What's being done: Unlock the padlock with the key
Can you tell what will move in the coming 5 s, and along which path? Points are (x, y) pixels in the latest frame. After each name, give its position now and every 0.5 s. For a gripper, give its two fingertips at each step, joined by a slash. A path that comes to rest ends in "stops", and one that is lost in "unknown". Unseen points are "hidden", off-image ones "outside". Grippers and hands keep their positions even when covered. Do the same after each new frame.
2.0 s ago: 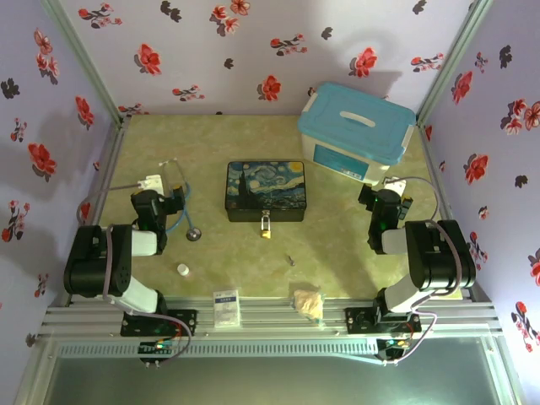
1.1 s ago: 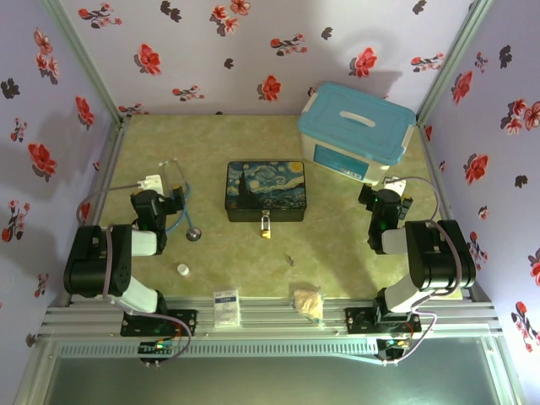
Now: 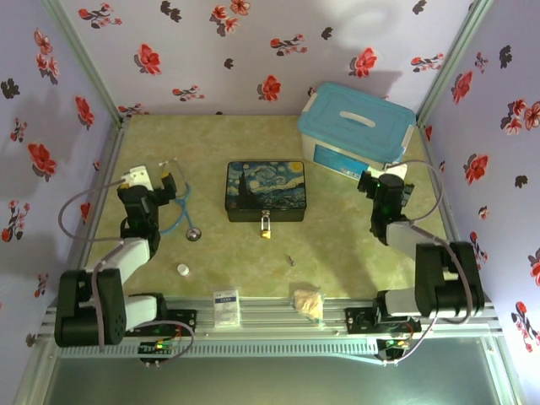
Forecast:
robot's left gripper: (133, 182)/(163, 174) (164, 183)/(190, 173) (216, 220)/(242, 219) (228, 235)/(253, 232) (229, 238)/(254, 235) (231, 237)/(255, 235) (232, 237)/(255, 234) (248, 232)/(268, 228) (261, 230)/(278, 227) (273, 234)/(282, 232) (277, 239)/(280, 238)
robot's right gripper: (371, 174)/(400, 182) (356, 178)/(381, 190) (308, 242)/(329, 244) (282, 255)/(298, 253) (289, 262)/(299, 261) (293, 262)/(296, 261) (297, 262)/(298, 262) (299, 249)/(299, 249) (285, 251)/(286, 251) (283, 251)/(283, 251) (281, 249)/(281, 249)

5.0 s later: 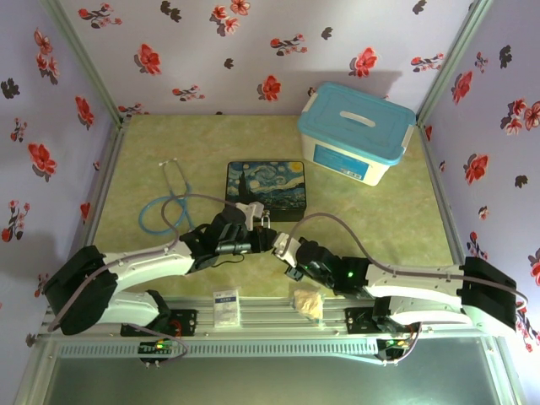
small metal key: hidden hidden (268, 236) (265, 225) (267, 223) (267, 223) (268, 222) (276, 221) (295, 224) (300, 225) (305, 227)
robot's left gripper: (277, 239)/(280, 238) (279, 238)/(279, 238) (267, 226)/(267, 226) (262, 218)/(262, 218) (264, 216)/(264, 216) (265, 215)/(265, 215) (266, 214)/(266, 214) (253, 207)/(266, 214) (254, 227)/(270, 228) (257, 233)/(269, 236) (263, 231)/(272, 232)
robot's right gripper: (281, 249)/(281, 249) (281, 247)/(281, 246) (285, 233)/(308, 213) (276, 225)/(286, 217) (269, 223)/(271, 220) (268, 223)/(269, 221) (271, 225)/(271, 225) (278, 223)/(278, 223) (300, 227)/(300, 227) (305, 230)/(305, 230) (306, 231)/(306, 231)

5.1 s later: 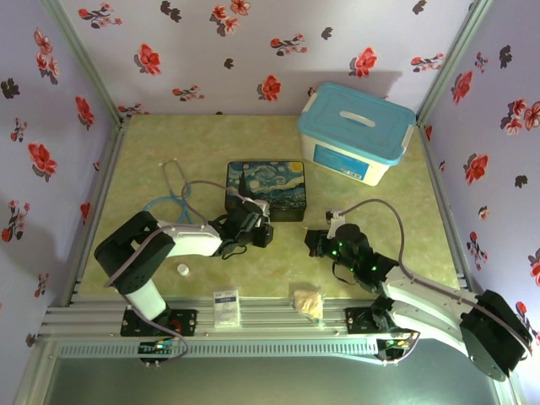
small metal key: (305, 227) (301, 231) (293, 240) (278, 239) (273, 238) (274, 238) (275, 238) (275, 236) (276, 233) stops
robot's right gripper: (306, 231)/(307, 231) (305, 236)/(305, 236) (297, 245)/(297, 245) (282, 246)/(282, 246) (275, 242)/(275, 242) (278, 242)/(278, 242) (278, 242)/(279, 242) (280, 241)/(280, 241) (279, 238)/(279, 238) (279, 237)/(279, 237) (280, 232)/(280, 232)

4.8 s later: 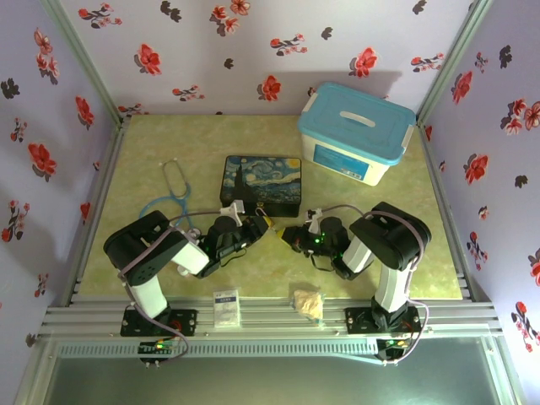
robot's right gripper: (279, 233)/(279, 233) (280, 232)/(280, 233) (279, 233)/(279, 233) (276, 231)/(276, 231) (272, 233)/(272, 234) (277, 233)/(278, 233) (278, 232)/(278, 232) (275, 230)/(276, 230) (274, 228)/(274, 228) (277, 230)/(277, 230) (282, 219)/(289, 221)

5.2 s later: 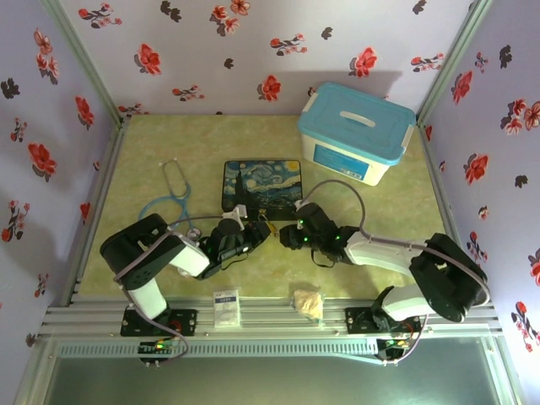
small metal key: (276, 235) (275, 235) hidden hidden (273, 237) (268, 238) (263, 240) (259, 240) hidden hidden hidden
brass padlock: (267, 224) (267, 226) (266, 226) (265, 225) (265, 225) (262, 225) (258, 225) (256, 225) hidden hidden hidden
robot's left gripper: (271, 229)/(272, 227) (270, 230)/(271, 229) (270, 230)/(271, 229) (269, 231)/(271, 230) (269, 231)/(271, 230) (267, 232)/(268, 231) (259, 232)/(261, 231) (255, 232)/(259, 232) (257, 233)/(261, 233) (253, 234)/(258, 235) (252, 236)/(260, 238)
robot's right gripper: (283, 233)/(291, 232) (274, 242)/(285, 234) (271, 240)/(275, 236) (272, 239)/(273, 238) (272, 240)/(276, 237) (278, 230)/(286, 227) (283, 229)/(289, 227) stops

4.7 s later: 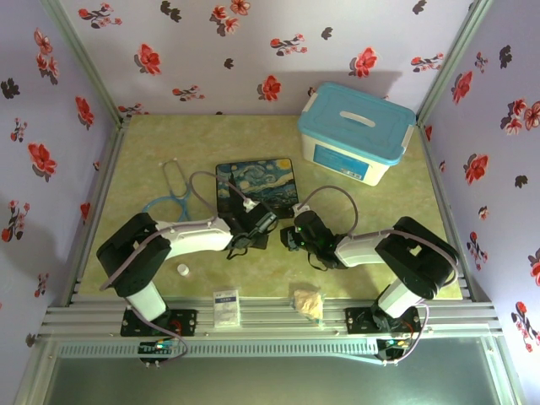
small metal key: hidden hidden hidden hidden hidden hidden hidden (256, 242) (255, 241) (252, 238) (251, 233)
robot's left gripper: (254, 235)/(260, 236) (251, 239)/(260, 242) (256, 240)/(264, 243) (246, 225)/(275, 233) (221, 221)/(249, 220) (222, 227)/(249, 224) (222, 228)/(249, 225) (213, 212)/(240, 208) (209, 192)/(233, 190) (216, 190)/(232, 189) (217, 189)/(231, 188)
robot's right gripper: (284, 232)/(289, 231) (284, 232)/(289, 231) (283, 231)/(289, 230) (276, 232)/(300, 229) (262, 228)/(279, 225) (258, 233)/(269, 231) (258, 234)/(264, 234) (260, 234)/(263, 234) (260, 234)/(262, 234) (258, 230)/(260, 231) (259, 224)/(260, 225)

